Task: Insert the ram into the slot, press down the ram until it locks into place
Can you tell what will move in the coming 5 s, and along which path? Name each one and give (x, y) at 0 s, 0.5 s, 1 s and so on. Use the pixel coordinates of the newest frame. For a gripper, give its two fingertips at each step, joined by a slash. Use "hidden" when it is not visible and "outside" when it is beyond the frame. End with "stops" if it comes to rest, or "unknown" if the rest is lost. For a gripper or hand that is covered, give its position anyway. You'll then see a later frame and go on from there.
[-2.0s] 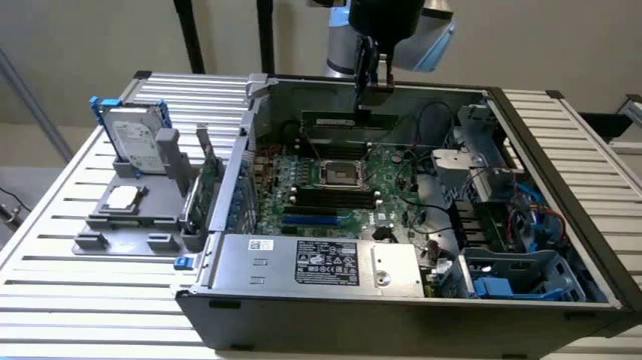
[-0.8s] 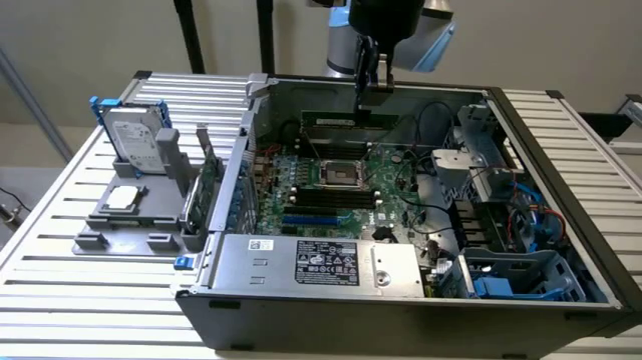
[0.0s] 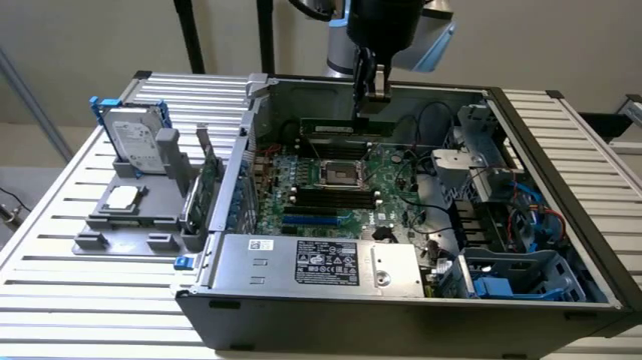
green RAM stick: (347, 127) (346, 132) (344, 138) (343, 144) (342, 148) (341, 153) (340, 157) (340, 161) (340, 165) (340, 169) (340, 173)
gripper: (358, 125)/(358, 126) (356, 131)/(357, 132) (354, 136)/(355, 138) (352, 142)/(352, 143) (351, 147)/(351, 148) (350, 151)/(350, 153) (349, 156)/(349, 157) (348, 161)/(348, 162) (348, 165)/(349, 166) (348, 170)/(348, 171) (348, 175)/(348, 176)

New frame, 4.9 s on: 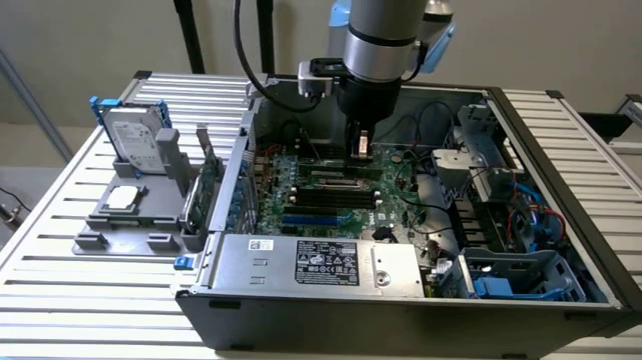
green RAM stick: (340, 172) (339, 178) (339, 183) (338, 187) (338, 188) (337, 190) stops
gripper: (348, 174)/(348, 175) (347, 178)/(347, 180) (346, 183)/(346, 184) (346, 188)/(346, 189) (346, 190)/(346, 191) stops

